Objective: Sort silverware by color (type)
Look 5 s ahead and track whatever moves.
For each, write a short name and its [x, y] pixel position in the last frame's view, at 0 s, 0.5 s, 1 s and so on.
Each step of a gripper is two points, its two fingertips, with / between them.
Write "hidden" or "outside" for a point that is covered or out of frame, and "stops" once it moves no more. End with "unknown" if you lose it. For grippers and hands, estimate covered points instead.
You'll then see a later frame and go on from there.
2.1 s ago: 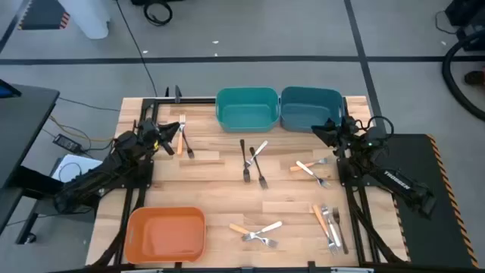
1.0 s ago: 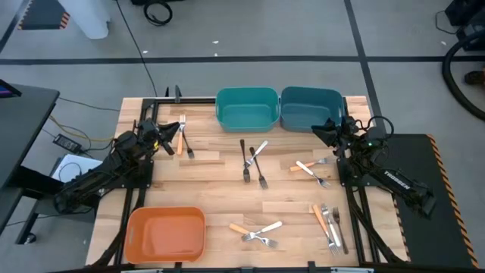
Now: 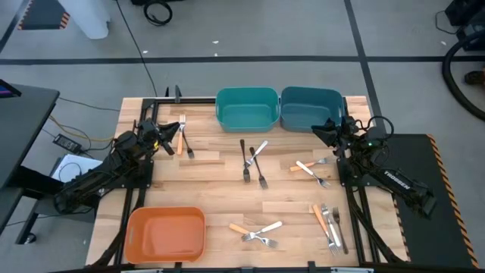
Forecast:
robot's left gripper: [179, 123]/[180, 124] [179, 123]/[180, 124] [179, 123]/[180, 124] [179, 123]/[180, 124] [179, 123]/[180, 124] [179, 123]/[180, 124] [178, 122]/[179, 123] [177, 120]/[178, 121] [167, 111]/[168, 112] [163, 106]/[163, 107] [165, 97]/[166, 98]
robot's right gripper: [313, 129]/[312, 126] [313, 129]/[312, 126] [313, 129]/[312, 126] [314, 125]/[313, 122] [316, 121]/[315, 119] [315, 123]/[314, 121] [316, 117]/[316, 115] [316, 117]/[316, 115] [316, 117]/[316, 115] [324, 110]/[323, 108] [336, 99]/[335, 97]

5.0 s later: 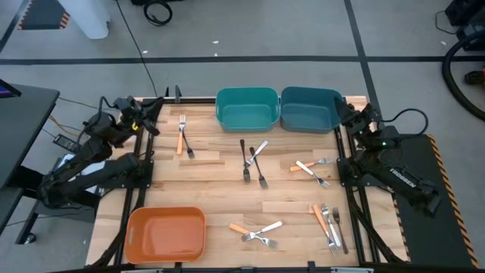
robot's left gripper: [165, 97]/[166, 98] [176, 93]/[177, 95] [173, 90]/[175, 91] stops
robot's right gripper: [336, 99]/[335, 97] [321, 91]/[321, 89] [314, 98]/[315, 93] [308, 104]/[310, 96] [318, 137]/[321, 133] [320, 165]/[323, 161] [312, 174]/[315, 169] [309, 173]/[312, 167] [308, 175]/[311, 169] [309, 176]/[312, 170] [308, 178]/[309, 176]

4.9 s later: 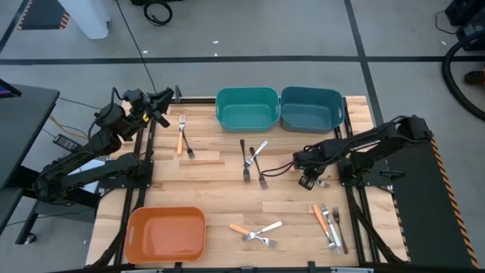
white-handled fork: [312, 174] hidden hidden [309, 115] [305, 117] [301, 118] stops
robot's left gripper: [173, 89]/[174, 91] [173, 90]/[175, 92] [174, 91]/[176, 93] [174, 91]/[176, 93] [174, 92]/[176, 93] [184, 106]/[186, 107] [193, 108]/[195, 109] [178, 130]/[182, 131] [175, 135]/[179, 135] [178, 141]/[182, 141] [178, 144]/[182, 144]
robot's right gripper: [308, 177]/[309, 175] [291, 152]/[292, 150] [307, 105]/[308, 103] [305, 111]/[307, 107] [306, 113]/[309, 108] [307, 97]/[311, 91] [311, 93]/[316, 87] stops

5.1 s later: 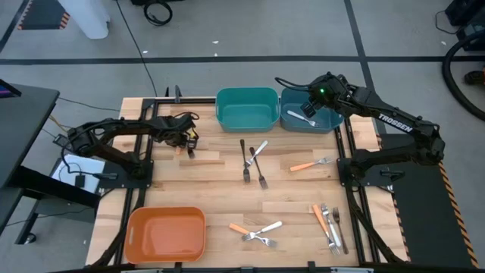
orange-handled fork: [181, 134] [182, 130] [202, 85] [227, 71] [247, 84] [249, 96] [242, 118] stops
robot's left gripper: [179, 144]/[182, 144] [180, 140]/[183, 140] [198, 96]/[200, 98] [222, 79]/[224, 81] [238, 92]/[241, 95] [238, 104]/[240, 107] [239, 107]/[242, 111] [228, 92]/[230, 98] [197, 90]/[201, 95] [187, 112]/[191, 118] [196, 116]/[199, 121]
robot's right gripper: [311, 95]/[317, 90] [310, 96]/[316, 91] [309, 96]/[315, 92] [306, 97]/[312, 93] [306, 98]/[311, 94] [308, 96]/[313, 92] [308, 96]/[314, 92] [295, 110]/[300, 107] [302, 141]/[308, 138] [293, 160]/[298, 158] [266, 168]/[271, 166]

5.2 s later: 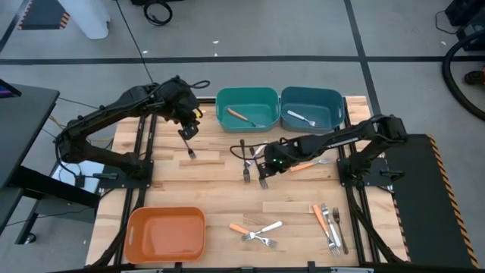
dark metal fork: [258, 168] [258, 168] [258, 168] [260, 168] [266, 169] [268, 175] [268, 173] [264, 136] [256, 96] [249, 92] [245, 94]
robot's left gripper: [197, 118]/[200, 123] [199, 118]/[201, 123] [199, 117]/[202, 123] [200, 116]/[202, 122] [200, 116]/[202, 122] [200, 116]/[202, 122] [200, 116]/[202, 122] [203, 113]/[206, 119] [227, 103]/[229, 109] [242, 93]/[244, 99] [242, 86]/[245, 91]
robot's right gripper: [265, 173]/[271, 171] [261, 172]/[267, 171] [256, 171]/[261, 170] [260, 171]/[265, 170] [270, 171]/[271, 171] [271, 177]/[271, 177] [277, 175]/[277, 175] [257, 146]/[257, 146] [268, 91]/[268, 91] [253, 99]/[253, 98] [251, 99]/[251, 99]

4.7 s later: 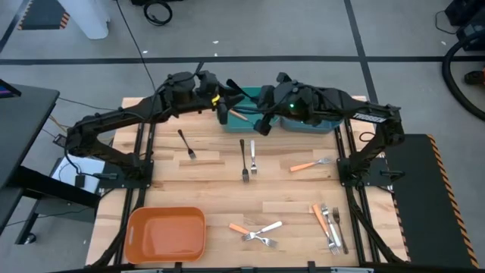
dark metal fork: [246, 94] [245, 95] [246, 91] [244, 94] [223, 102] [187, 160] [156, 204] [162, 219] [169, 230] [169, 235] [169, 235]
robot's left gripper: [242, 91]/[244, 96] [242, 89]/[245, 94] [243, 88]/[246, 92] [245, 87]/[245, 88] [235, 97]/[235, 98] [195, 152]/[195, 153] [163, 197]/[163, 198] [165, 213]/[165, 214] [167, 213]/[167, 217] [165, 201]/[164, 206] [178, 183]/[178, 187]
robot's right gripper: [253, 99]/[253, 99] [252, 99]/[252, 99] [253, 97]/[253, 97] [251, 102]/[251, 101] [256, 109]/[259, 105] [278, 105]/[281, 101] [281, 99]/[284, 95] [284, 93]/[287, 89] [284, 105]/[287, 102] [282, 147]/[284, 144] [257, 190]/[258, 183]

